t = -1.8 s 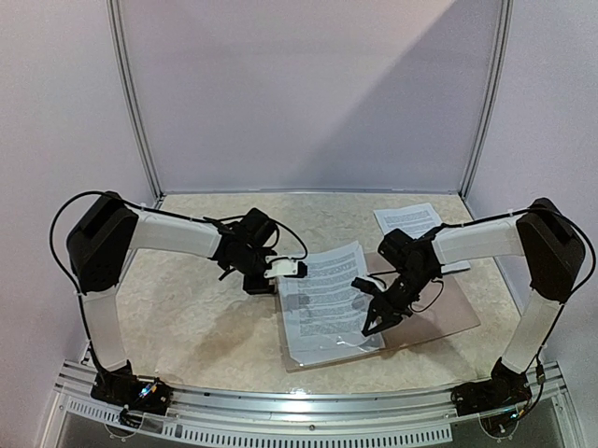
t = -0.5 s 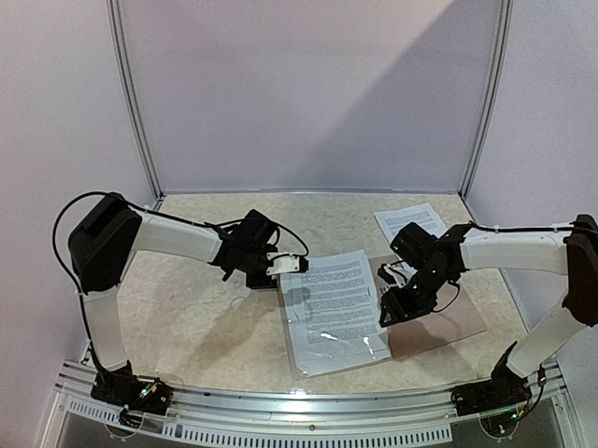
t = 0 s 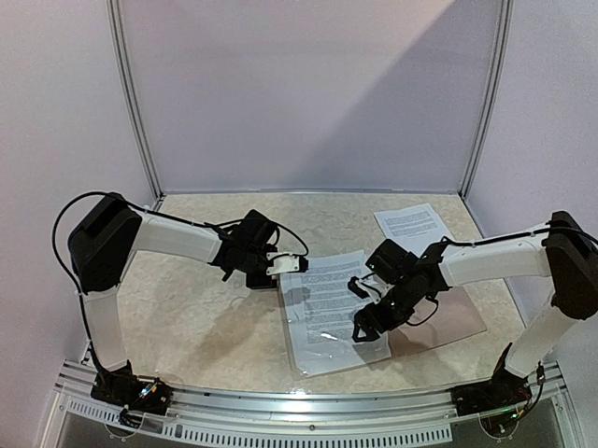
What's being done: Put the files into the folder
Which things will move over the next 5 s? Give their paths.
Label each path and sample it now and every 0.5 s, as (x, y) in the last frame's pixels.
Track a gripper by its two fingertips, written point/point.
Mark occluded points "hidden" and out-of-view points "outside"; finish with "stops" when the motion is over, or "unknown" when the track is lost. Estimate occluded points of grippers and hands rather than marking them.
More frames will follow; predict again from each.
open brown folder: (373, 309) (373, 317) (372, 322) (371, 326) (370, 328) (370, 329) (379, 329) (375, 326) (371, 323) (368, 321) (367, 320)
fully printed paper sheet: (334, 312) (331, 316) (330, 318) (329, 320) (328, 322) (328, 322) (338, 322) (332, 315) (325, 308) (322, 303) (320, 302)
robot's left gripper: (274, 264)/(274, 284) (274, 264)/(274, 284) (274, 264)/(274, 284) (274, 264)/(274, 284) (267, 272)/(268, 295) (273, 333)/(266, 357) (284, 331)/(277, 355) (281, 325)/(274, 350) (297, 317)/(285, 346) (300, 306)/(288, 333) (304, 303)/(294, 330)
robot's right gripper: (354, 340)/(375, 329) (349, 354)/(361, 349) (349, 357)/(358, 355) (350, 361)/(353, 361) (349, 363)/(349, 363) (349, 364)/(350, 364) (344, 364)/(349, 364) (342, 366)/(342, 366) (324, 341)/(324, 341) stops

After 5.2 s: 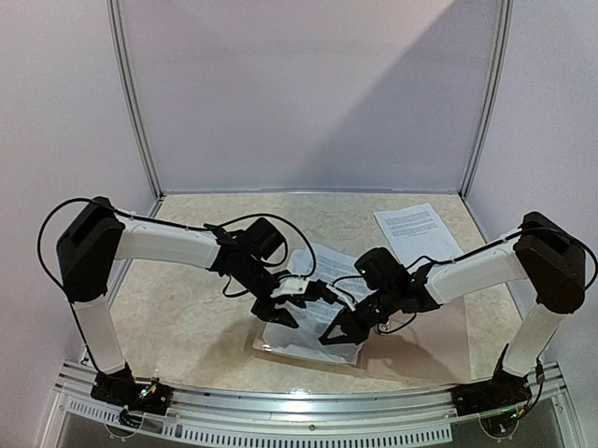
open brown folder: (367, 319) (367, 319) (366, 319) (365, 318) (363, 316) (356, 312) (354, 311) stops
fully printed paper sheet: (320, 302) (320, 302) (319, 303) (316, 304) (314, 305) (312, 303) (310, 301) (309, 301) (308, 301) (304, 301) (302, 303)
robot's left gripper: (304, 307)/(296, 326) (297, 320)/(295, 323) (298, 301)/(291, 317) (301, 298)/(290, 319) (296, 312)/(291, 321) (299, 320)/(298, 320) (296, 320)/(296, 320) stops
robot's right gripper: (321, 342)/(321, 342) (322, 340)/(322, 340) (321, 340)/(321, 340) (320, 341)/(320, 341) (321, 342)/(321, 342) (321, 340)/(322, 339) (336, 291)/(344, 290) (352, 269)/(364, 273) (347, 273)/(351, 275) (343, 279)/(343, 279) (339, 273)/(340, 274)

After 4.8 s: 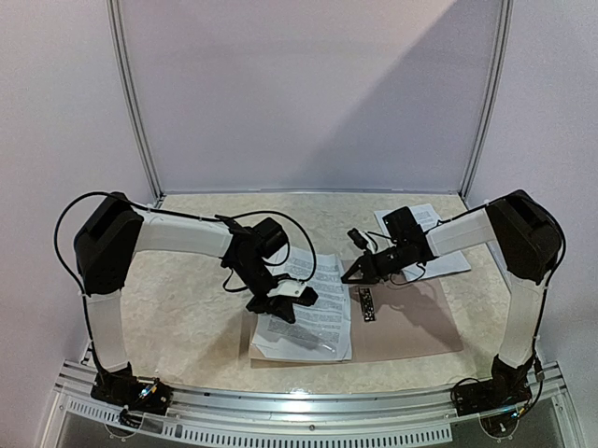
robot's right gripper: (343, 281)/(343, 281) (340, 274)/(344, 275) (336, 275)/(336, 275) (338, 273)/(338, 273) (338, 272)/(338, 272) (325, 266)/(325, 266) (323, 272)/(323, 272) (316, 275)/(317, 274) (325, 270)/(332, 269) (343, 292)/(356, 291) (345, 326)/(357, 328)

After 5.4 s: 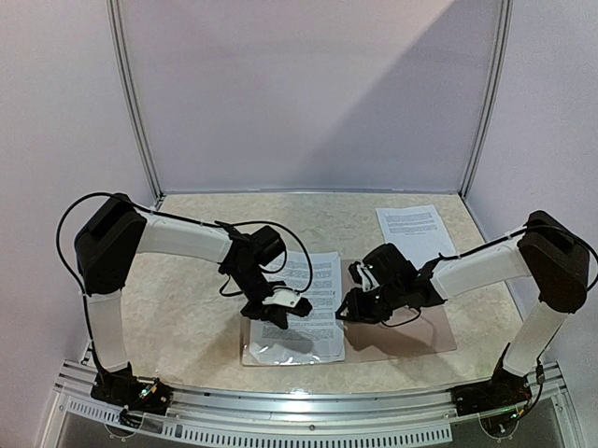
robot's right gripper: (336, 316)/(346, 317) (335, 311)/(338, 312) (333, 311)/(337, 312) (339, 301)/(348, 302) (334, 305)/(339, 305) (329, 302)/(333, 303) (321, 305)/(326, 306) (320, 320)/(321, 320) (333, 329)/(333, 329) (324, 322)/(324, 322) (323, 328)/(327, 328)

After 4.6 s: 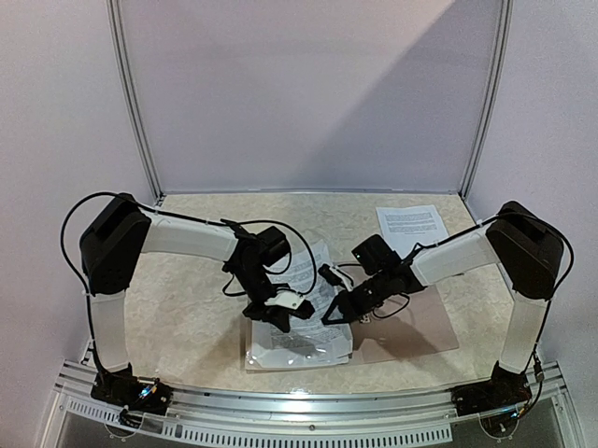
partly printed paper sheet: (419, 241) (419, 241) (419, 241) (419, 241) (419, 241) (419, 241) (419, 241) (419, 241) (419, 241) (414, 242) (399, 244)
stack of printed papers: (419, 242) (419, 242) (419, 242) (419, 242) (419, 242) (419, 242) (419, 242) (419, 242) (419, 242) (414, 243) (400, 245)
robot's left gripper: (288, 331)/(288, 331) (288, 332)/(288, 332) (289, 331)/(288, 331) (289, 331)/(289, 331) (288, 331)/(288, 332) (288, 331)/(288, 332) (287, 330)/(287, 331) (294, 315)/(287, 325) (314, 270)/(308, 286) (332, 238)/(334, 254) (353, 239)/(355, 256)
robot's right gripper: (323, 323)/(324, 323) (323, 330)/(328, 330) (326, 338)/(326, 338) (320, 339)/(320, 339) (322, 343)/(322, 343) (320, 344)/(322, 345) (330, 322)/(349, 323) (399, 250)/(427, 253) (441, 231)/(457, 233) (439, 233)/(443, 233) (430, 239)/(430, 239)

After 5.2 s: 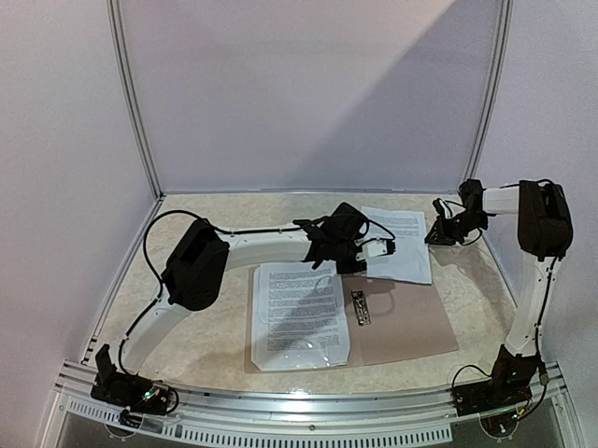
partly printed paper sheet: (392, 245) (393, 245) (393, 243) (392, 242) (391, 242) (391, 241) (391, 224) (378, 181) (325, 201) (333, 262) (351, 251)
robot's left gripper: (361, 247)/(363, 264) (363, 251)/(364, 267) (363, 251)/(364, 267) (363, 251)/(365, 267) (363, 251)/(365, 268) (364, 251)/(365, 268) (363, 246)/(364, 268) (323, 178)/(329, 211) (248, 229)/(253, 258) (260, 279)/(256, 310) (272, 298)/(263, 328)
robot's right gripper: (427, 240)/(430, 241) (424, 244)/(427, 246) (421, 240)/(426, 243) (413, 243)/(419, 245) (407, 241)/(414, 242) (403, 245)/(412, 247) (409, 240)/(409, 240) (395, 192)/(395, 192) (326, 194)/(326, 194) (353, 274)/(353, 274) (369, 271)/(369, 271)

